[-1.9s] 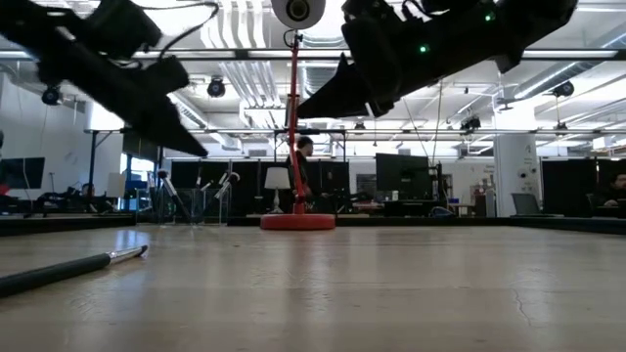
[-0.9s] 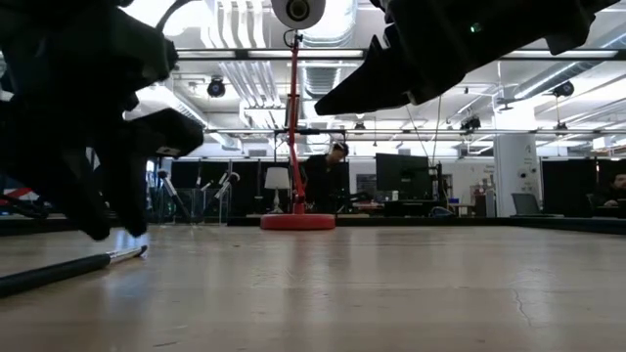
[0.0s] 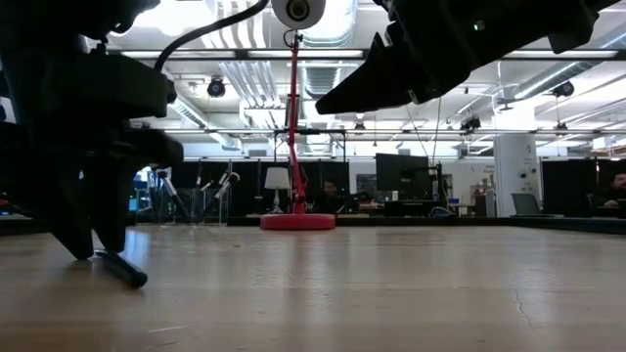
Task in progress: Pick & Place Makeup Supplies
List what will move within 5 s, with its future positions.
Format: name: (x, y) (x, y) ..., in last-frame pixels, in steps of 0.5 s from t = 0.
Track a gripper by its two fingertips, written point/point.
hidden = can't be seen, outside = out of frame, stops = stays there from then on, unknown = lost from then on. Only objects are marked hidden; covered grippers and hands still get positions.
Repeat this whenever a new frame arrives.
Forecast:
black makeup brush with silver ferrule: (120, 268) (108, 269) (103, 281) (97, 286) (83, 286) (180, 283) (213, 277) (244, 261) (262, 249) (271, 238) (280, 227)
robot's left gripper: (99, 258)/(73, 263) (70, 286)/(70, 286) (97, 234)/(85, 234) (94, 240)/(76, 241) (165, 196)/(147, 196) (161, 261)/(132, 269) (132, 294)/(113, 300) (141, 293)/(140, 293) (183, 250)/(183, 250) (188, 244)/(188, 244) (196, 229)/(196, 229)
robot's right gripper: (318, 109)/(318, 109) (319, 109)/(319, 109) (322, 113)/(322, 113) (321, 119)/(321, 119) (320, 135)/(320, 135) (321, 136)/(321, 136) (322, 137)/(322, 137) (334, 138)/(334, 139) (337, 207)/(337, 212) (326, 248)/(328, 246) (330, 251)/(330, 250)

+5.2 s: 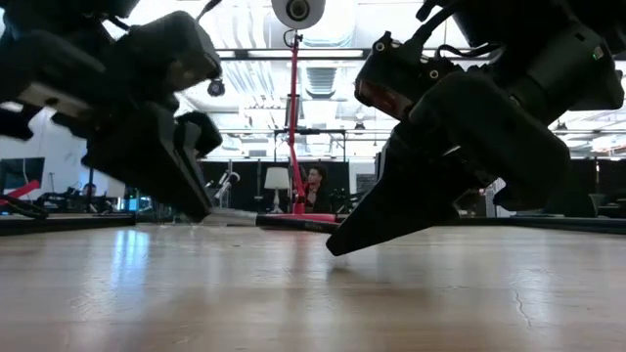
black makeup brush with silver ferrule: (284, 223) (309, 145) (291, 12) hidden hidden hidden (277, 20) (246, 80) (227, 129) (214, 170) (211, 184)
robot's left gripper: (200, 210)/(198, 210) (204, 65)/(196, 56) outside outside outside outside outside (248, 63)/(248, 63) (228, 126)/(228, 126) (219, 168)/(219, 168) (211, 168)/(212, 168)
robot's right gripper: (330, 248)/(330, 248) (325, 162)/(326, 163) (288, 22)/(289, 23) outside outside outside (286, 65)/(297, 70) (303, 117)/(306, 117) (307, 124)/(307, 124) stops

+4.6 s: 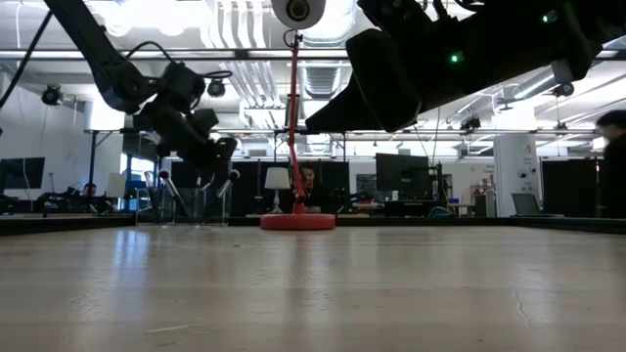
black makeup brush with silver ferrule: (212, 178) (211, 185) (209, 193) (207, 198) stops
robot's left gripper: (217, 169)/(218, 169) (212, 171)/(213, 171) (207, 176)/(213, 177) (215, 153)/(216, 153) (208, 132)/(208, 132) (196, 130)/(196, 130) (187, 117)/(187, 117) (183, 108)/(183, 108) (177, 92)/(177, 92) (173, 88)/(173, 88) (170, 97)/(170, 97)
robot's right gripper: (308, 126)/(308, 126) (308, 126)/(308, 126) (308, 125)/(308, 125) (319, 126)/(319, 126) (376, 90)/(376, 90) (464, 67)/(464, 67) (499, 68)/(499, 68) (493, 76)/(493, 76) (492, 73)/(492, 73) (485, 72)/(485, 72) (483, 78)/(483, 78)

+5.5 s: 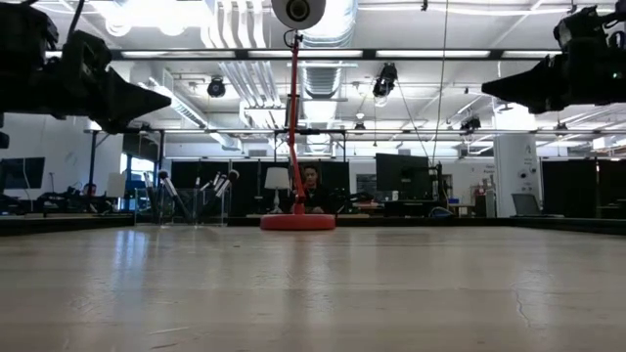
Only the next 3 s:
robot's right gripper: (482, 89)/(482, 89) (481, 102)/(481, 102) stops

